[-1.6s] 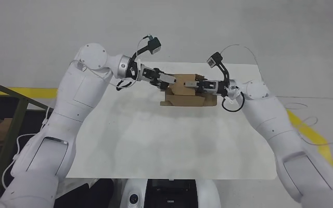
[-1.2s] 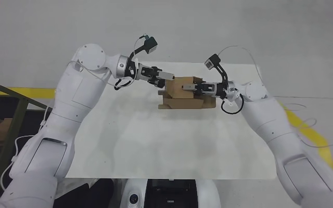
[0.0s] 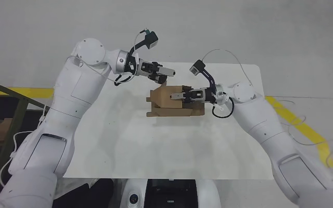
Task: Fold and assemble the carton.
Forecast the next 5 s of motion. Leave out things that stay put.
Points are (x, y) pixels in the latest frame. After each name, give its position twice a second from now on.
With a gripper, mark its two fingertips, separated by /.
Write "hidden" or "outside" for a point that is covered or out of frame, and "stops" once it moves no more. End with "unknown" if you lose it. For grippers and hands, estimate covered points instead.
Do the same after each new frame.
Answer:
brown cardboard carton: (174, 101) (177, 97) (181, 91) (186, 84) (190, 79) (190, 76) (189, 74) (188, 72) (192, 74) (198, 75) (200, 77)
robot's left gripper: (167, 78)/(174, 73) (167, 77)/(174, 72) (166, 77)/(174, 75) (169, 82)/(176, 79) (173, 86)/(179, 84) (176, 91)/(183, 89) (179, 91)/(186, 89) (178, 90)/(186, 88) (175, 88)/(182, 85) (161, 76)/(166, 73) (158, 71)/(164, 71)
robot's right gripper: (170, 97)/(170, 97) (170, 95)/(170, 95) (179, 86)/(179, 86) (185, 78)/(185, 78) (189, 72)/(189, 72) (190, 68)/(190, 69) (187, 70)/(187, 70) (184, 72)/(184, 72) (191, 67)/(191, 68) (198, 70)/(198, 70) (201, 71)/(201, 71)

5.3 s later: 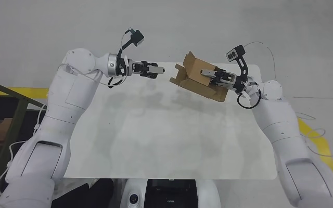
brown cardboard carton: (200, 77) (200, 77) (200, 77) (200, 77) (200, 77) (200, 77) (200, 77) (198, 81) (196, 83) (194, 85) (193, 86)
robot's left gripper: (158, 71)/(164, 71) (156, 57)/(161, 65) (156, 47)/(165, 69) (154, 45)/(164, 71) (153, 48)/(163, 76) (159, 68)/(162, 100) (170, 76)/(167, 108) (177, 82)/(171, 114) (178, 81)/(171, 115) stops
robot's right gripper: (201, 71)/(201, 71) (201, 71)/(201, 71) (201, 71)/(201, 71) (201, 71)/(201, 71) (201, 71)/(201, 71) (201, 71)/(201, 71) (201, 71)/(201, 71) (197, 74)/(197, 74) (194, 77)/(193, 77) (190, 81)/(190, 81) (188, 85)/(188, 85)

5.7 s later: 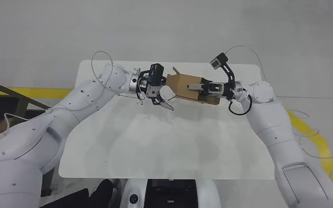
brown cardboard carton: (191, 88) (190, 89) (190, 90) (189, 90) (189, 91) (189, 91) (189, 91) (188, 92) (187, 93) (186, 94) (185, 95)
robot's left gripper: (179, 78)/(172, 111) (178, 80)/(173, 109) (177, 84)/(174, 103) (175, 79)/(171, 104) (175, 80)/(173, 95) (177, 81)/(174, 97) (178, 84)/(176, 100) (173, 78)/(172, 96) (161, 62)/(163, 78) (160, 49)/(168, 73) (161, 51)/(169, 76)
robot's right gripper: (187, 86)/(187, 86) (187, 87)/(187, 87) (186, 88)/(186, 88) (186, 89)/(186, 89) (185, 90)/(185, 90) (185, 90)/(185, 90) (185, 90)/(185, 90) (186, 89)/(186, 89) (185, 91)/(185, 91) (181, 95)/(181, 95) (180, 95)/(180, 95)

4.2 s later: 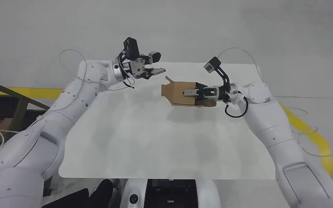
robot's left gripper: (160, 54)/(165, 72) (160, 49)/(168, 76) (163, 52)/(170, 77) (163, 58)/(169, 84) (168, 62)/(172, 90) (170, 61)/(174, 90) (172, 62)/(175, 91) (172, 63)/(176, 90) (167, 59)/(171, 86) (170, 66)/(172, 95) (173, 65)/(175, 95)
robot's right gripper: (183, 93)/(183, 93) (180, 95)/(180, 95) (181, 94)/(181, 94) (184, 91)/(184, 91) (183, 92)/(183, 92) (183, 93)/(183, 93) (183, 93)/(183, 93) (183, 93)/(183, 93) (188, 88)/(188, 88) (189, 86)/(188, 86) (185, 88)/(185, 88)

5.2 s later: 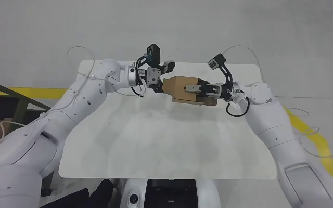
brown cardboard carton: (188, 90) (194, 85) (192, 85) (190, 85) (194, 83) (191, 86) (190, 89) (189, 92) (188, 94) (187, 96) (187, 97)
robot's left gripper: (175, 65)/(177, 95) (161, 57)/(166, 85) (163, 42)/(171, 77) (147, 49)/(160, 76) (144, 53)/(155, 77) (152, 64)/(161, 83) (155, 66)/(168, 83) (157, 69)/(166, 86) (159, 72)/(165, 88) (163, 75)/(168, 91) (167, 77)/(170, 95)
robot's right gripper: (184, 88)/(184, 88) (191, 83)/(191, 83) (186, 84)/(186, 84) (186, 83)/(186, 83) (190, 81)/(190, 81) (188, 84)/(188, 84) (183, 88)/(183, 88) (183, 91)/(183, 91) (183, 92)/(183, 92) (183, 96)/(183, 95) (181, 96)/(181, 96)

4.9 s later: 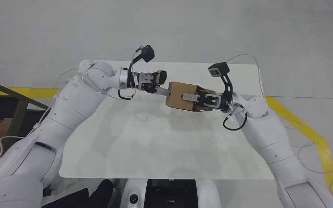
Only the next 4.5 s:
brown cardboard carton: (187, 97) (186, 97) (186, 97) (186, 97) (187, 97) (186, 99) (181, 106) stops
robot's left gripper: (166, 77)/(170, 95) (168, 78)/(171, 97) (169, 79)/(172, 98) (169, 78)/(172, 98) (157, 69)/(164, 88) (148, 70)/(156, 95) (145, 73)/(153, 100) (144, 72)/(153, 99) (146, 76)/(153, 104) (147, 75)/(154, 103)
robot's right gripper: (182, 96)/(181, 96) (181, 96)/(181, 95) (180, 96)/(180, 96) (179, 96)/(179, 96) (180, 96)/(180, 96) (178, 96)/(178, 97) (172, 102)/(172, 103) (171, 99)/(175, 107) (181, 98)/(182, 105) (189, 102)/(189, 104)

